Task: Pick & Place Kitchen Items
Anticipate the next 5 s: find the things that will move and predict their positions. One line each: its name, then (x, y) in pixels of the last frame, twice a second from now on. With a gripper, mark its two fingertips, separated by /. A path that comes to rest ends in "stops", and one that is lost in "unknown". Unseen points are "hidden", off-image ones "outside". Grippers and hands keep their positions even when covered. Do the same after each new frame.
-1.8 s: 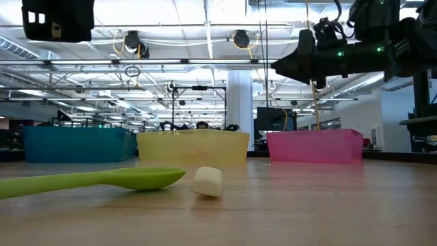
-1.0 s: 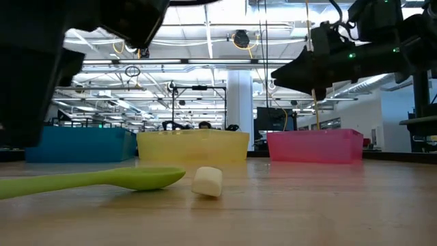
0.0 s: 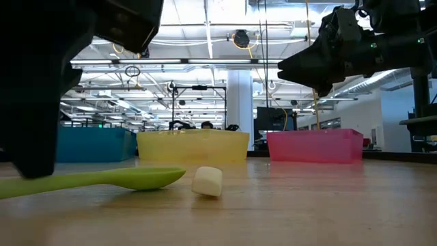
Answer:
green plastic spoon: (72, 181) (83, 166) (93, 151) (155, 82) (175, 74) (159, 89) (101, 115) hidden hidden hidden hidden
robot's left gripper: (50, 170)/(49, 168) (43, 195)/(41, 201) (94, 170)/(96, 171) (180, 78)/(183, 78) (181, 74)/(183, 75) (163, 88)/(165, 89) (95, 108)/(97, 110) (93, 134)/(96, 136) (95, 136)/(100, 139) (115, 121)/(119, 124) (170, 79)/(175, 78)
robot's right gripper: (277, 63)/(277, 71) (277, 65)/(277, 73) (277, 65)/(277, 73) (277, 66)/(277, 75) (278, 70)/(278, 78) (283, 87)/(284, 95) (292, 86)/(291, 95) (288, 71)/(286, 80) (286, 65)/(284, 74) (284, 69)/(282, 77) (281, 74)/(280, 82)

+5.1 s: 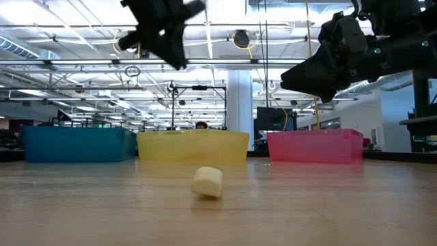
knife with cream handle: (209, 180) (209, 180) (209, 180) (209, 180) (210, 179) (214, 178) (206, 174) (189, 170) (173, 166) (173, 165) (178, 165)
robot's left gripper: (180, 71)/(186, 69) (233, 33)/(240, 26) outside (254, 88)/(265, 82) (209, 161)/(222, 159) (208, 167)/(219, 167) (200, 175)/(223, 178) (200, 170)/(204, 172) (155, 144)/(155, 145) (132, 149)/(133, 151) (146, 122)/(151, 129)
robot's right gripper: (280, 75)/(280, 82) (279, 77)/(279, 84) (284, 92)/(284, 99) (292, 104)/(293, 111) (296, 108)/(297, 114) stops

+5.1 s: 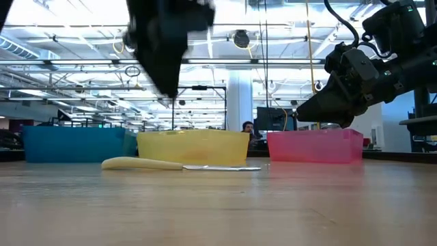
knife with cream handle: (179, 165) (179, 165) (179, 165) (176, 165) (173, 165) (164, 153) (151, 133) (142, 93) (112, 97) (127, 86) (152, 74)
robot's left gripper: (157, 98)/(164, 102) (171, 61)/(172, 55) (155, 134)/(154, 129) (141, 168)/(138, 168) (135, 185)/(135, 186) (142, 174)/(142, 174) (150, 148)/(152, 144) (137, 94)/(140, 89) (118, 93)/(123, 90) (125, 95)/(131, 91) (150, 75)/(155, 70)

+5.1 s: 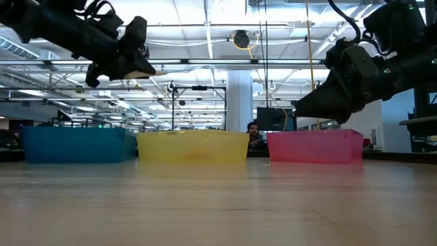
knife with cream handle: (156, 72) (165, 61) (199, 48) (240, 55) (251, 61) (257, 65) (258, 55) (281, 45) (286, 43) (287, 43) (283, 53)
robot's left gripper: (151, 76)/(156, 72) (161, 63)/(166, 59) (195, 49)/(200, 46) (236, 53)/(244, 53) (264, 54)/(273, 54) (256, 67)/(265, 67) (254, 51)/(264, 51) (269, 45)/(279, 43) (274, 43)/(284, 41) (279, 41)/(289, 39) (277, 60)/(286, 59)
robot's right gripper: (294, 103)/(295, 109) (294, 101)/(294, 107) (285, 74)/(286, 82) (286, 68)/(287, 76) (287, 73)/(288, 82) (286, 71)/(288, 78) (301, 36)/(297, 48) (302, 31)/(298, 43) (293, 25)/(291, 37) (292, 29)/(292, 33) (290, 38)/(290, 38)

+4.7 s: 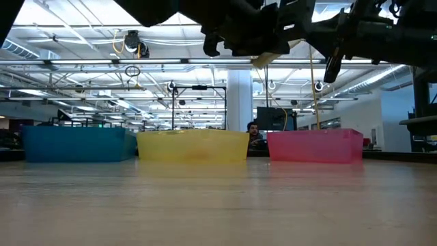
knife with cream handle: (287, 49) (280, 56) (277, 65) (287, 76) (297, 88) (315, 116) (326, 137) (329, 140) (330, 139) hidden hidden
pink plastic bin: (315, 146) (315, 146) (315, 146) (319, 146) (324, 146) (326, 146) (326, 146) (326, 146) (327, 146) (325, 146) (319, 146)
robot's left gripper: (279, 49)/(288, 47) (275, 62)/(284, 63) (271, 69)/(279, 71) (256, 93)/(268, 95) (260, 99)/(270, 101) (262, 107)/(272, 109) (264, 108)/(275, 109) (264, 108)/(275, 109) (266, 105)/(277, 106) stops
robot's right gripper: (292, 31)/(292, 31) (288, 43)/(288, 43) (286, 47)/(286, 47) (286, 65)/(286, 65) (300, 90)/(300, 90) (319, 91)/(319, 91) (331, 113)/(331, 113) (332, 121)/(336, 124) (321, 107)/(328, 114) (321, 113)/(329, 122) (319, 112)/(325, 122)

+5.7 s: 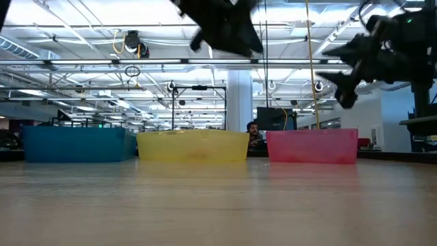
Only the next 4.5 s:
robot's left gripper: (255, 57)/(265, 53) outside (127, 11)/(123, 1) (112, 27)/(106, 18) (114, 45)/(107, 37) (112, 39)/(104, 32) (109, 34)/(100, 26) (112, 39)/(104, 32) (112, 44)/(104, 36) (117, 50)/(113, 43)
robot's right gripper: (319, 56)/(314, 73) outside/(330, 15) (342, 5)/(326, 24) (330, 31)/(319, 46) (324, 57)/(316, 71) (345, 4)/(331, 18) outside outside (347, 8)/(347, 8) outside

